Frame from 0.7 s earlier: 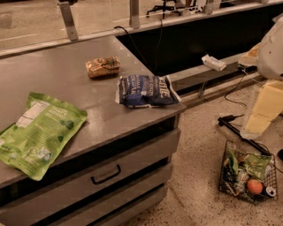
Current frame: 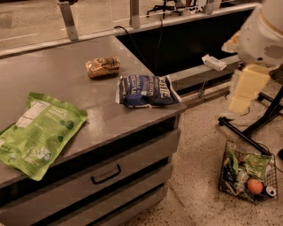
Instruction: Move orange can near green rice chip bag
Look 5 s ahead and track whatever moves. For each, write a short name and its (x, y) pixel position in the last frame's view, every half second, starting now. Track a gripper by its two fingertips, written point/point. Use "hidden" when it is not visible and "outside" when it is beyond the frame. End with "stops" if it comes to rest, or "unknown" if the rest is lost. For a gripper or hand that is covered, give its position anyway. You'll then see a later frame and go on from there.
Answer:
robot gripper: (230, 117)/(230, 99) (200, 92)/(198, 79) (168, 73)/(165, 63) (164, 65)/(162, 56) (151, 62)/(149, 53) (132, 63)/(131, 53) (114, 63)/(113, 53) (105, 70)/(104, 59) (104, 77)/(103, 64) (105, 81)/(104, 69) (107, 80)/(106, 72)

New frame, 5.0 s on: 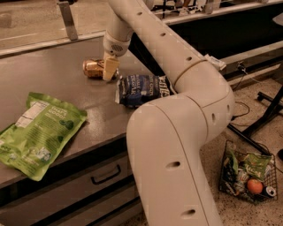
orange can: (100, 69) (98, 66) (96, 62) (93, 62) (90, 66) (87, 70) (88, 72) (86, 75) (83, 82) (82, 88) (82, 89)
robot gripper: (107, 80)/(106, 72) (105, 77)/(105, 68) (104, 73)/(103, 65) (102, 72)/(101, 64) (99, 77)/(97, 68) (97, 81)/(95, 72) (98, 83)/(96, 74) (97, 85)/(94, 76) (94, 92)/(91, 83) (94, 98)/(90, 88) (94, 99)/(90, 90)

